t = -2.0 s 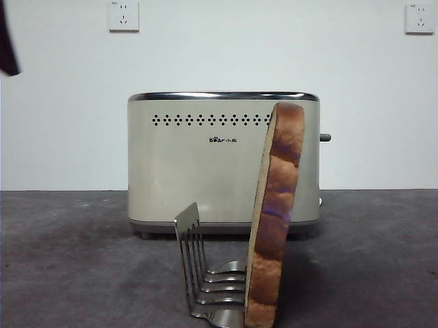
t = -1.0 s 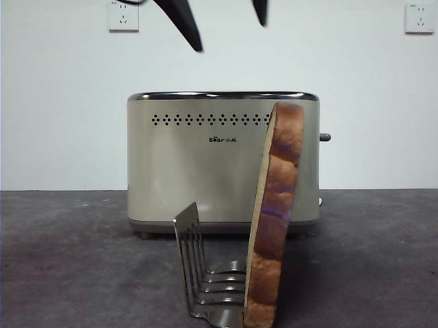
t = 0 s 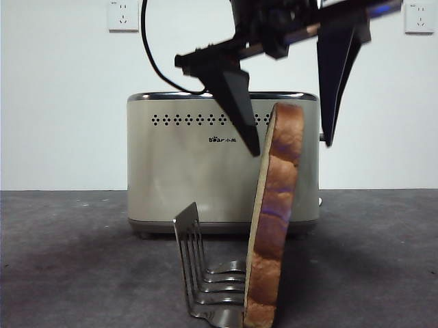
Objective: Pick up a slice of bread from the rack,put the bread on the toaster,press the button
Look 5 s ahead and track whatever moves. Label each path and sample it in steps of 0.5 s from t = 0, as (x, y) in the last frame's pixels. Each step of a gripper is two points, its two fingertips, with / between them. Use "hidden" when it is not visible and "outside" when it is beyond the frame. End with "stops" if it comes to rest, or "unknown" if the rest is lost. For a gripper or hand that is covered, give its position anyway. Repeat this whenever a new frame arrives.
slice of bread: (274, 216) (258, 214) (238, 114) (217, 2) (208, 0) (210, 22) (213, 49) (214, 73) (223, 94) (227, 105) (223, 93)
left gripper: (257, 156)/(328, 146) (257, 148)/(281, 155) (238, 65)/(257, 67) outside outside outside (206, 17)/(208, 16) (212, 57)/(214, 56) (224, 77)/(226, 76) (231, 88)/(233, 87) (226, 77)/(230, 75)

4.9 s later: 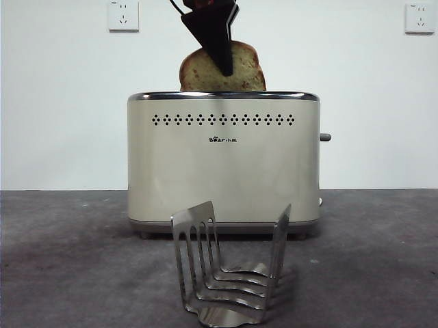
slice of bread: (224, 93) (220, 93) (220, 94) (220, 94) (220, 94) (220, 96) (220, 104) (222, 126) (222, 128) (222, 131) (224, 134)
gray toaster lever: (325, 137) (325, 137) (325, 137) (325, 137) (325, 137) (325, 139) (325, 147) (325, 165) (325, 172) (324, 176) (324, 178)
left gripper: (227, 77)/(229, 76) (222, 78)/(237, 68) outside outside outside outside outside outside outside outside outside
right gripper: outside outside outside (366, 59)/(368, 63) (337, 89)/(338, 92) (321, 108)/(323, 111) (315, 134)/(316, 137) (314, 156)/(316, 159) (317, 163)/(319, 166) (315, 166)/(317, 170) (314, 168)/(316, 171)

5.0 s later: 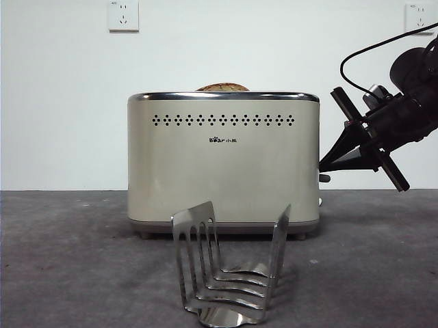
slice of bread: (224, 134) (224, 134) (231, 122) (230, 115) stops
gray toaster lever: (324, 178) (324, 177) (324, 154) (325, 148) stops
right gripper: (314, 168)/(316, 172) (314, 167)/(316, 170) (321, 141)/(324, 144) (352, 45)/(354, 49) outside outside outside outside outside outside outside

